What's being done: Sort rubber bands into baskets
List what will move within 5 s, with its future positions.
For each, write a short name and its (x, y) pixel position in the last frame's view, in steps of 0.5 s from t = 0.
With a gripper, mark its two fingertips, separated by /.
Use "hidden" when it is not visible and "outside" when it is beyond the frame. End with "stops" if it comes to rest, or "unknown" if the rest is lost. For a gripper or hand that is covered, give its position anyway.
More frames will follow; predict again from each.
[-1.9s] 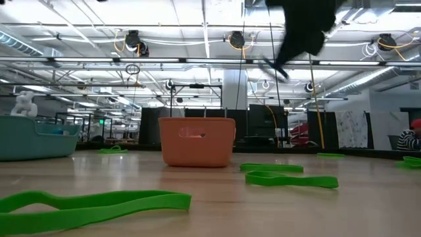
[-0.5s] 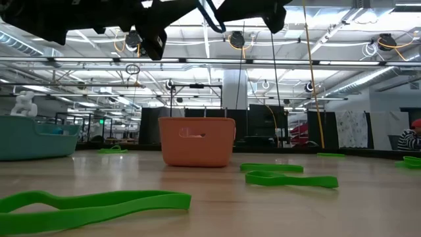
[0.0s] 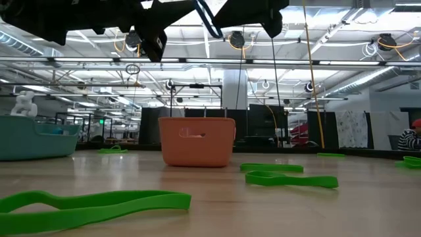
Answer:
blue rubber band: (208, 16) (207, 16) (207, 19) (195, 32) hidden hidden hidden hidden hidden hidden hidden
robot's left gripper: (196, 3)/outside (196, 4)/outside (196, 7)/(196, 6) (196, 10)/(196, 10) (181, 65)/(181, 65) (67, 109)/(67, 109) (15, 123)/(15, 123) (11, 114)/(11, 114) (7, 121)/(4, 119) (39, 53)/(32, 37) outside
robot's right gripper: (215, 25)/(215, 25) (214, 25)/(214, 25) (213, 22)/(213, 22) (215, 24)/(215, 26) (226, 41)/(229, 46) (231, 47)/(234, 52) stops

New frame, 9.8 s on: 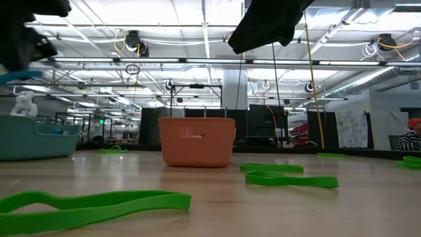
blue rubber band: (17, 77) (31, 98) (25, 109) hidden hidden hidden hidden hidden hidden hidden hidden
robot's left gripper: (23, 80)/(23, 80) (48, 97)/(48, 97) (36, 110)/(35, 111) (35, 107)/(30, 106) outside outside outside outside outside outside (45, 82)/(45, 82)

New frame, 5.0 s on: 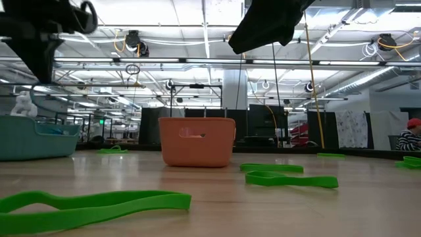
blue rubber band: (53, 97) (50, 108) (48, 118) (46, 126) hidden hidden hidden hidden hidden hidden hidden
green rubber band: (87, 210) (87, 210) (87, 210) (87, 210) (87, 210) (87, 210) (87, 210) (87, 210) (80, 211) (76, 211) (74, 210)
robot's left gripper: (45, 82)/(45, 82) (31, 103)/(31, 103) (38, 111)/(35, 113) (46, 101)/(38, 104) (38, 37)/(20, 21) outside (89, 94)/(36, 81) (82, 165)/(15, 154) (71, 198)/(10, 201) (73, 183)/(5, 186) (43, 206)/outside
robot's right gripper: (231, 47)/(234, 52) (232, 48)/(235, 53) (232, 48)/(235, 53) (232, 48)/(235, 53) (232, 48)/(235, 53) (234, 45)/(237, 53) (253, 34)/(251, 47) (253, 34)/(250, 47) (255, 32)/(252, 45) stops

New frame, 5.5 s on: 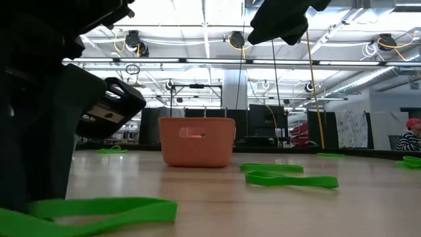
green rubber band: (80, 217) (120, 92) (185, 86) (206, 113) hidden hidden hidden hidden hidden hidden hidden
robot's left gripper: outside (102, 82)/(102, 82) (183, 81)/(183, 81) (204, 109)/(204, 109) (204, 129)/(205, 129) (198, 123)/(202, 122) (166, 95)/(166, 91) (165, 2)/outside outside stops
robot's right gripper: (253, 29)/(250, 42) (253, 29)/(250, 42) (243, 38)/(242, 44) (246, 71)/(248, 68) (257, 97)/(258, 92) (287, 92)/(285, 92) (412, 102)/(403, 103) outside outside outside outside

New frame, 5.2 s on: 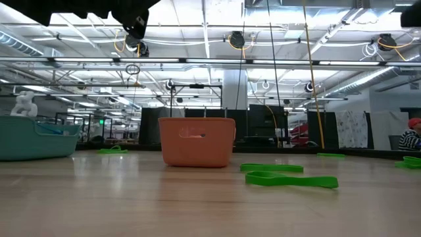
green rubber band: hidden (317, 50) (218, 84) (206, 115) hidden hidden hidden hidden hidden hidden hidden
robot's left gripper: outside (164, 15)/(155, 4) (151, 86)/(147, 84) (147, 90)/(146, 88) (147, 89)/(146, 87) (142, 96)/(140, 94) (123, 110)/(127, 110) (109, 134)/(113, 134) (107, 151)/(111, 152) (106, 154)/(110, 155) (110, 153)/(110, 153)
robot's right gripper: outside (299, 42)/(299, 42) (214, 72)/(214, 72) (206, 115)/(206, 115) (205, 118)/(208, 119) (226, 99)/(230, 101) (272, 66)/(272, 73) outside/(275, 9) outside stops

